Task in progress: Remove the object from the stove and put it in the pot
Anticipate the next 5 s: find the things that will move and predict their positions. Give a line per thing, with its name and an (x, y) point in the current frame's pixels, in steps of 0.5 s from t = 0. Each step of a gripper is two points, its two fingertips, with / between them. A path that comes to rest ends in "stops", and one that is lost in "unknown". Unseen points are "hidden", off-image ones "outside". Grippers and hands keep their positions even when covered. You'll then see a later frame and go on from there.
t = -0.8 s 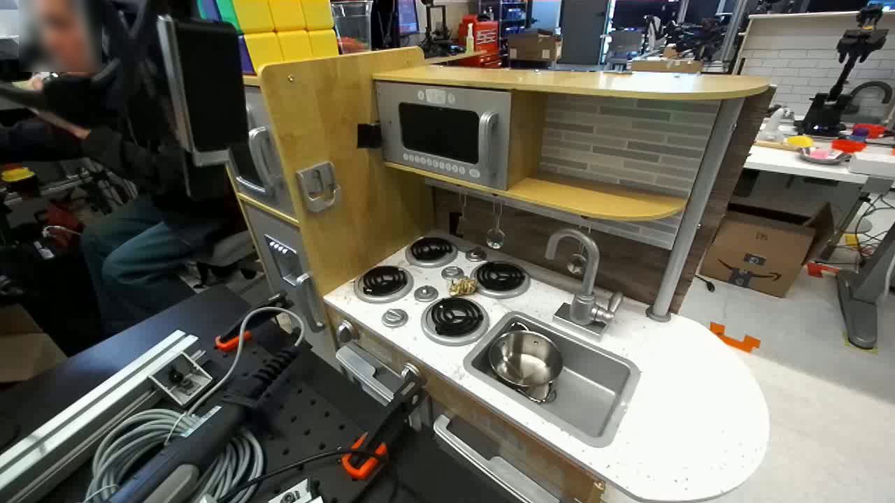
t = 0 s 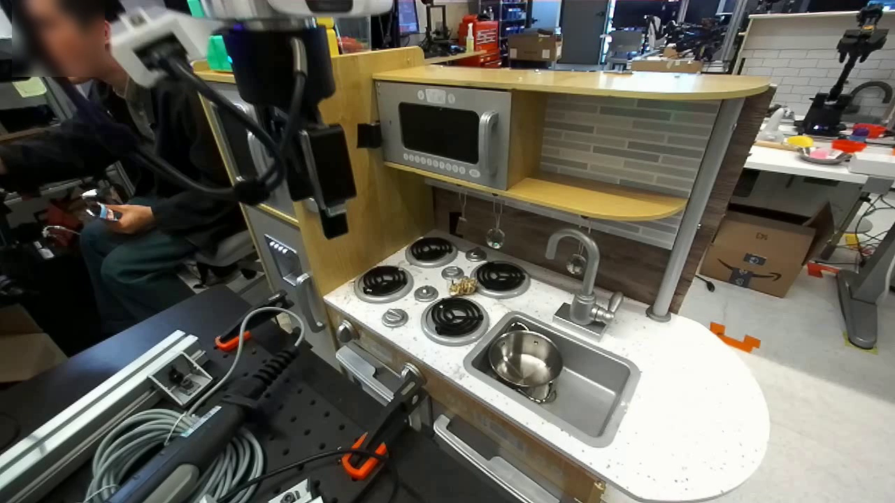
small spotted toy animal: (463, 286) (463, 286) (463, 286) (463, 286) (463, 286) (463, 287) (466, 288) (471, 290) (487, 303) (527, 332) (529, 349)
gripper: (337, 234)/(305, 201) (393, 283)/(363, 251) (404, 294)/(375, 262) (426, 310)/(402, 276) (446, 315)/(426, 286) (469, 296)/(448, 270) (472, 301)/(459, 285) (467, 294)/(463, 289) (482, 305)/(478, 300) (518, 335)/(514, 328) (508, 345)/(501, 319)

